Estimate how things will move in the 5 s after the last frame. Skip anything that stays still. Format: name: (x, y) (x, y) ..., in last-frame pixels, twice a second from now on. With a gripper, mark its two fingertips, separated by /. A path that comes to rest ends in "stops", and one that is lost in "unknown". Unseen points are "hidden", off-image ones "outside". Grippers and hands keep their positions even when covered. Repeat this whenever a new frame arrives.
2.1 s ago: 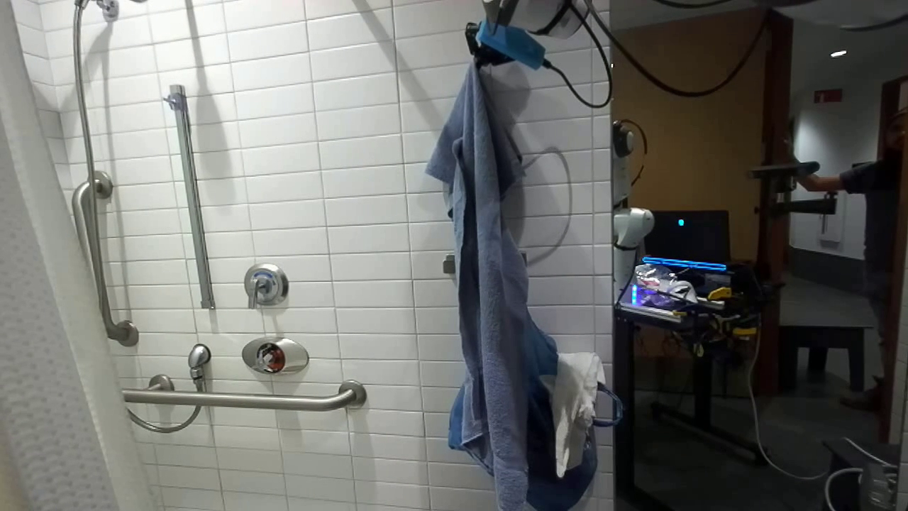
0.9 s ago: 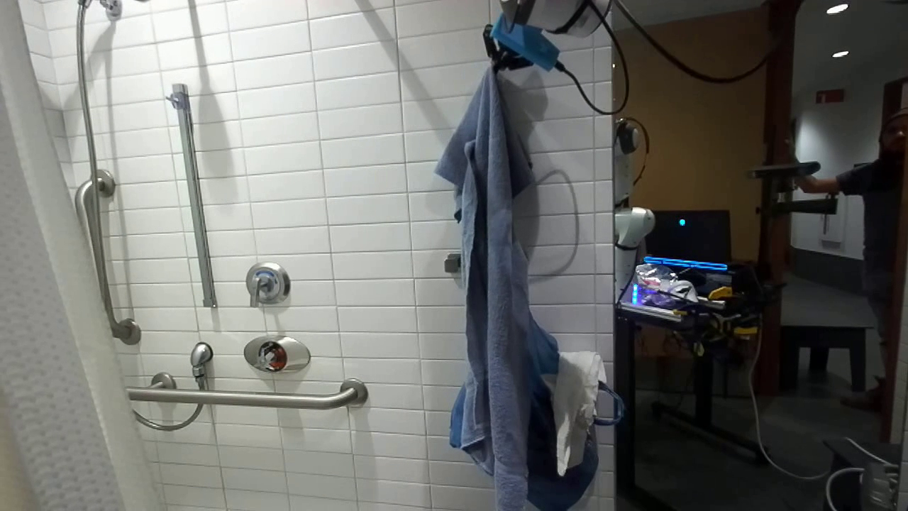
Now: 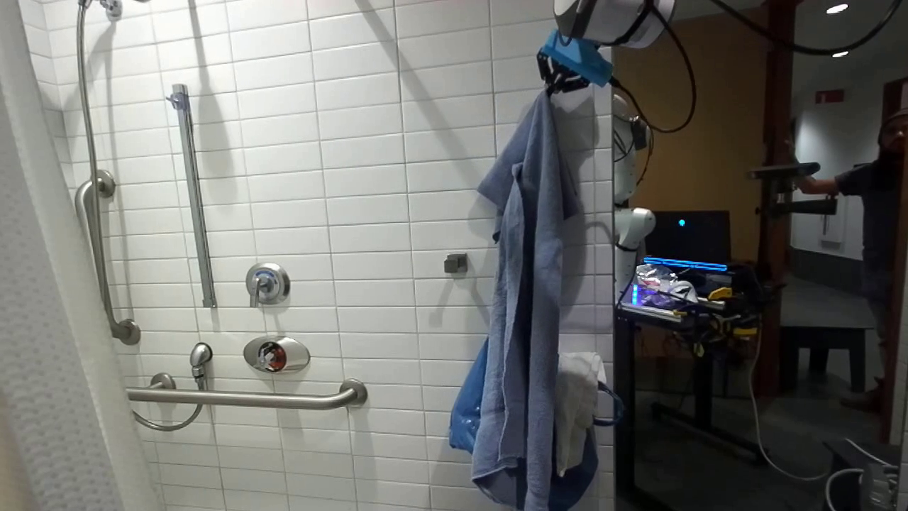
blue towel: (526, 295) (529, 299) (529, 284) (526, 279) (523, 273) (516, 263) (504, 250) (493, 242) (486, 242) (482, 251) (481, 257)
gripper: (546, 100)/(545, 100) (546, 97)/(546, 97) (530, 74)/(530, 73) (520, 66)/(520, 66) (522, 61)/(521, 61) (509, 46)/(508, 46) (485, 29)/(484, 30) (472, 20)/(471, 20) (463, 25)/(462, 25) (465, 40)/(464, 41) (464, 44)/(463, 44)

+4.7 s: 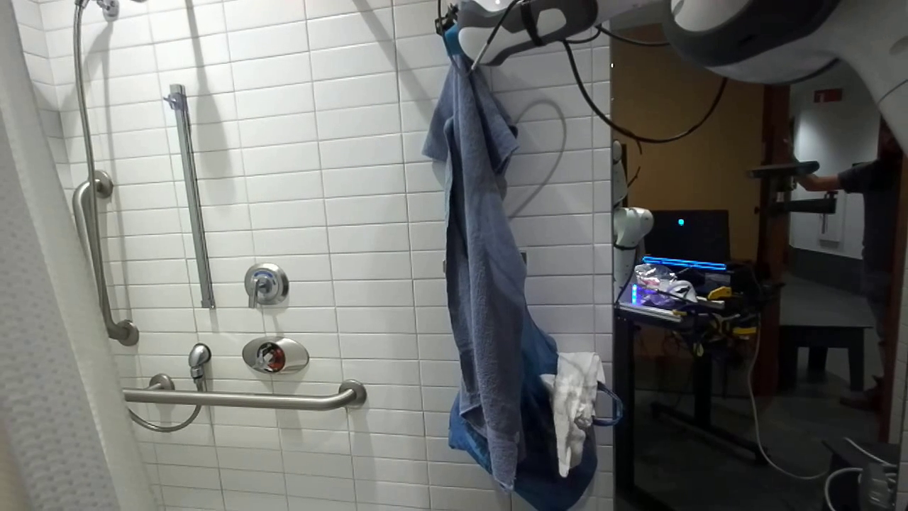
blue towel: (481, 255) (481, 259) (480, 270) (477, 284) (469, 292) (459, 296) (456, 302) (452, 308) (452, 309) (460, 309) (474, 302)
gripper: (464, 44)/(463, 44) (462, 46)/(461, 46) (452, 61)/(451, 61) (443, 80)/(443, 80) (440, 92)/(440, 92) (436, 114)/(435, 114) (437, 138)/(436, 138) (454, 151)/(454, 151) (478, 156)/(477, 156) (504, 152)/(503, 152) (521, 138)/(520, 138)

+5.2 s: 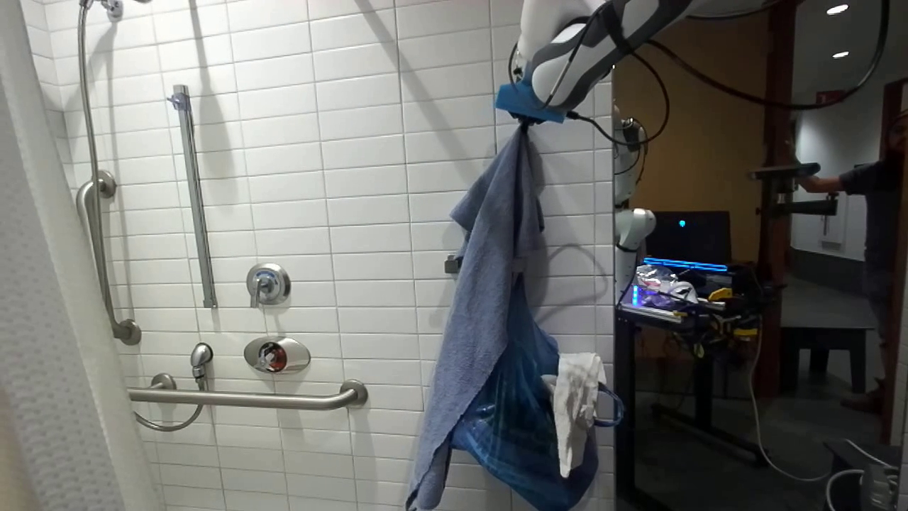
blue towel: (480, 298) (498, 256) (514, 218) (518, 204) (512, 184) (505, 180) (505, 193) (503, 199) (501, 206) (497, 218) (490, 245)
gripper: (526, 130)/(525, 130) (541, 86)/(540, 86) (552, 40)/(551, 40) (548, 15)/(548, 15) outside outside outside outside (512, 7)/(511, 7) (504, 29)/(503, 29) (497, 61)/(497, 61)

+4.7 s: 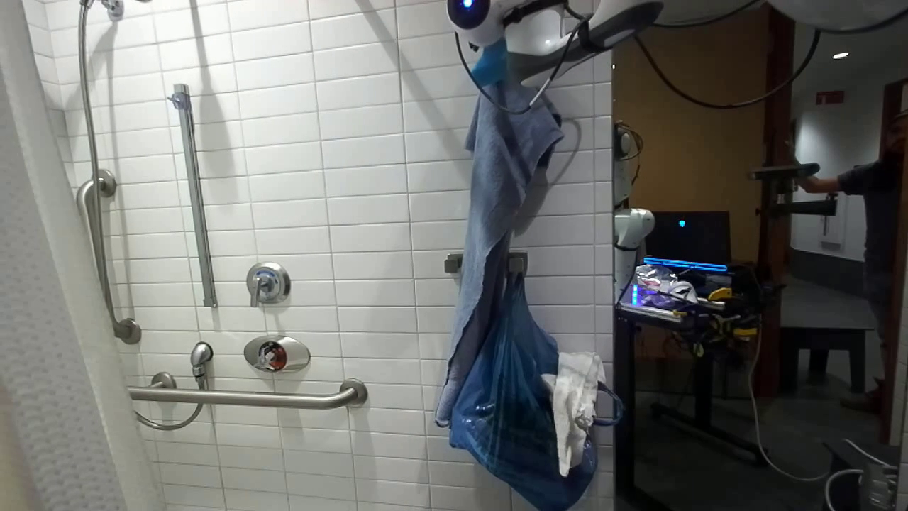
blue towel: (495, 224) (487, 255) (482, 277) (479, 289) (481, 286) (490, 267) (500, 241) (500, 231) (488, 221) (478, 216) (471, 222)
gripper: (502, 38)/(501, 38) (494, 76)/(494, 76) (496, 107)/(495, 107) (496, 122)/(496, 122) (498, 122)/(497, 123) (511, 94)/(511, 94) (531, 57)/(530, 58) (521, 50)/(520, 50) (496, 39)/(496, 39) (472, 29)/(471, 29) (474, 57)/(473, 57)

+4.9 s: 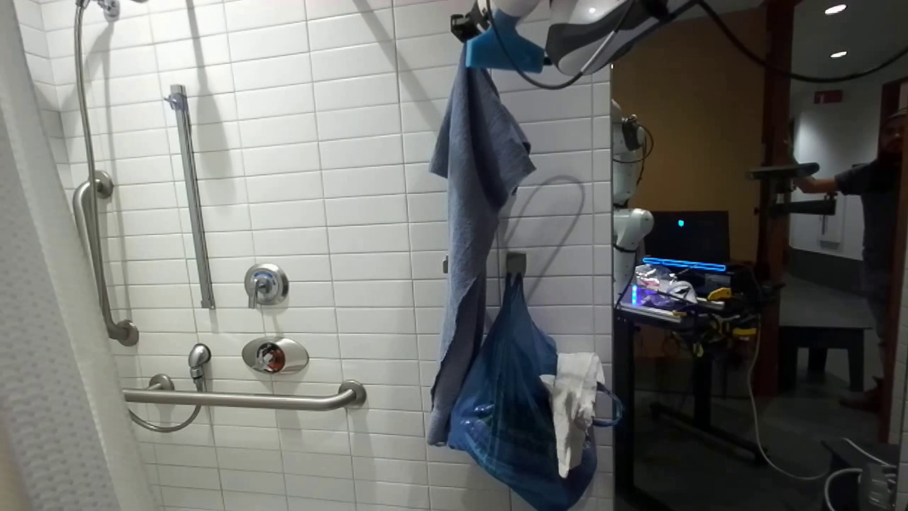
blue towel: (472, 216) (468, 238) (464, 256) (461, 247) (457, 237) (444, 226) (423, 237) (416, 267) (416, 275) (410, 263) (417, 266)
gripper: (470, 47)/(469, 47) (471, 78)/(470, 78) (454, 95)/(454, 95) (455, 97)/(454, 97) (434, 64)/(434, 64) (418, 40)/(418, 40) (401, 31)/(400, 31) (404, 34)/(403, 34) (402, 43)/(401, 43) (395, 51)/(394, 51) (405, 54)/(404, 54)

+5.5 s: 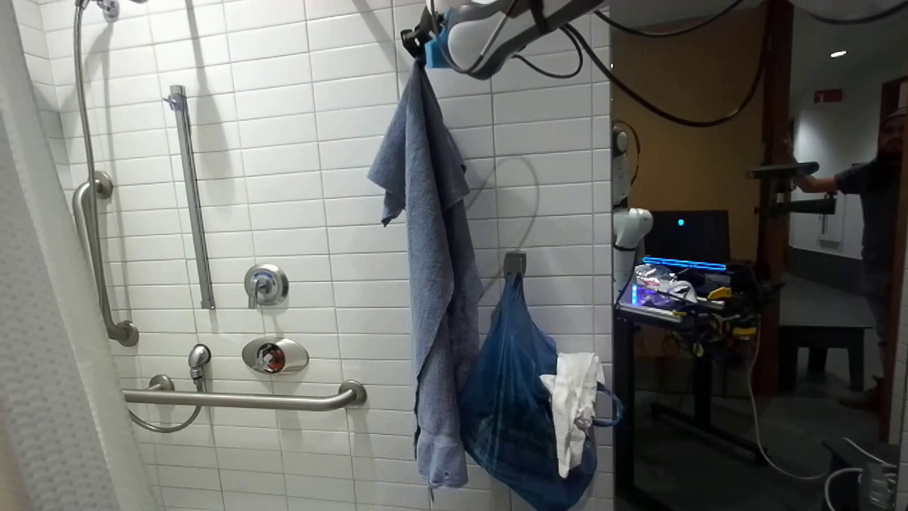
blue towel: (436, 268) (436, 263) (434, 260) (423, 253) (411, 256) (410, 259) (409, 262) (412, 268) (423, 280) (427, 278) (428, 273)
gripper: (420, 64)/(420, 64) (426, 67)/(425, 67) (424, 60)/(423, 60) (406, 42)/(405, 42) (399, 44)/(399, 44) (395, 52)/(394, 52) (393, 56)/(392, 56) (404, 75)/(404, 75) (428, 95)/(427, 95) (430, 94)/(429, 94) (436, 92)/(435, 92)

